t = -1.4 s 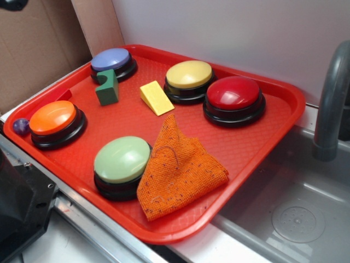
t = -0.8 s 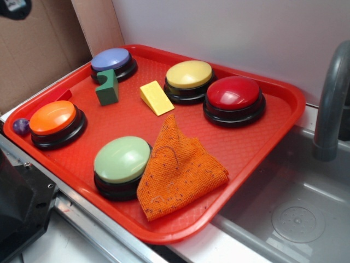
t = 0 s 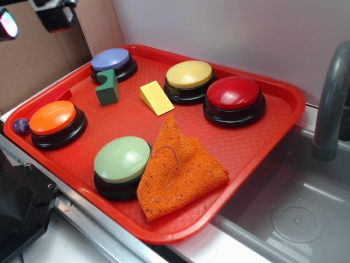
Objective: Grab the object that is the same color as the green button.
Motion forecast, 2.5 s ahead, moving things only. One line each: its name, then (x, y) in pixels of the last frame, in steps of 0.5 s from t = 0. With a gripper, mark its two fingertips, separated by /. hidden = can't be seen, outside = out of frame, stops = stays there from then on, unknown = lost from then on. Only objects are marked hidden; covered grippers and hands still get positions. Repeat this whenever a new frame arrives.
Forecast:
green arch block: (108, 88) (108, 88) (108, 88) (105, 86) (102, 85) (99, 83)
robot's right gripper: (16, 31)/(62, 23) (54, 53)/(96, 45) (73, 72)/(111, 62) (92, 86)/(126, 76) (100, 89)/(129, 80) (97, 76)/(113, 72)

